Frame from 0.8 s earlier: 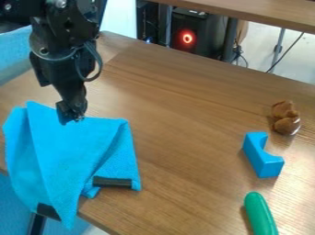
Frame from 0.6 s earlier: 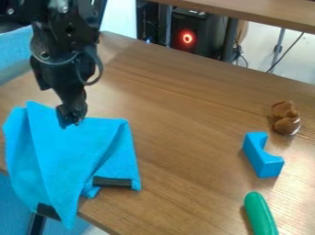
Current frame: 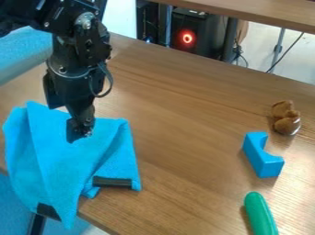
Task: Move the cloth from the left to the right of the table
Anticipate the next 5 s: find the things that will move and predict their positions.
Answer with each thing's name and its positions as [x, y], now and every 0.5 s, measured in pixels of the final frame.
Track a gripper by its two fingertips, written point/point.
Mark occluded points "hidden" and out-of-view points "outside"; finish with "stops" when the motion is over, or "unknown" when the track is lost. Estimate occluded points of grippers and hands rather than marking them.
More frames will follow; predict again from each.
blue cloth: [67, 157] [67, 157] [67, 157] [77, 153] [96, 143] [144, 132] [180, 122] [179, 122] [126, 129] [87, 129] [80, 127]
black robot gripper: [52, 108]/[70, 143] [50, 125]/[73, 150] [44, 132]/[69, 151] [61, 137]/[87, 153] [83, 135]/[110, 149] [127, 124]/[156, 135] [161, 114]/[190, 125] [160, 115]/[189, 127] [108, 121]/[136, 133] [71, 121]/[99, 133] [65, 120]/[94, 131]

